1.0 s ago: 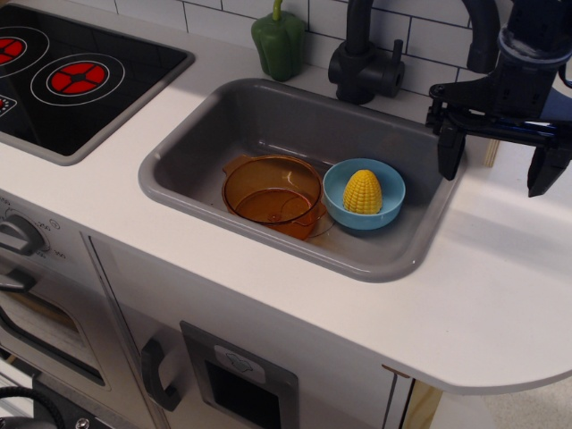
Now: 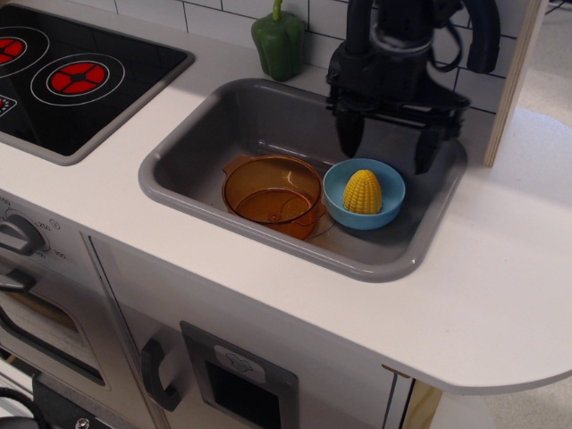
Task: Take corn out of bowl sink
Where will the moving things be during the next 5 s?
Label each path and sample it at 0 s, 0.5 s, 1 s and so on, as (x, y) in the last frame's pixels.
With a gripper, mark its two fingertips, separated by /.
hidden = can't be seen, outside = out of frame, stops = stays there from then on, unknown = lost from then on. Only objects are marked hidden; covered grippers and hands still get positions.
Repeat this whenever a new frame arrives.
yellow toy corn: (362, 193) (362, 193) (362, 193) (362, 192) (361, 188) (368, 189) (371, 190) (380, 181) (394, 164) (372, 205) (355, 213)
black robot gripper: (349, 157)/(420, 173) (347, 162)/(410, 182) (350, 168)/(408, 190) (337, 167)/(391, 189) (334, 177)/(387, 198) (345, 187)/(391, 209) (347, 190)/(390, 206) (356, 183)/(398, 196) (367, 170)/(413, 180) (344, 207)/(388, 223) (327, 213)/(370, 231)

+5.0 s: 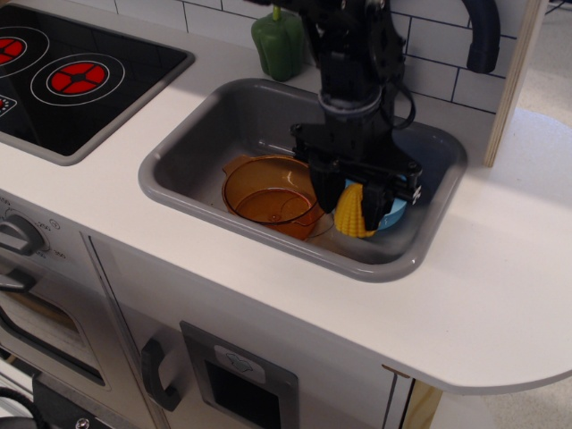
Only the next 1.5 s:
yellow toy corn: (355, 213) (351, 229) (357, 255) (357, 255)
black robot gripper: (327, 213)/(370, 231) (322, 223)/(367, 244) (322, 223)/(385, 250) (340, 194)/(406, 216)

